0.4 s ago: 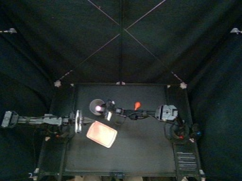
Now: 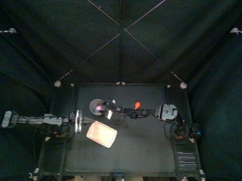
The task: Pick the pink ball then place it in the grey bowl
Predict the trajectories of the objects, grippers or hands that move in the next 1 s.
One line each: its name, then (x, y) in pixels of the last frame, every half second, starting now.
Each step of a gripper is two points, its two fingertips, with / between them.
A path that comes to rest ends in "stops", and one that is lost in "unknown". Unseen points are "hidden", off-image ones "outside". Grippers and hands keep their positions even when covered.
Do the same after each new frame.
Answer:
right gripper: (97, 110)/(99, 105) (103, 112)/(105, 105) (120, 123)/(121, 115)

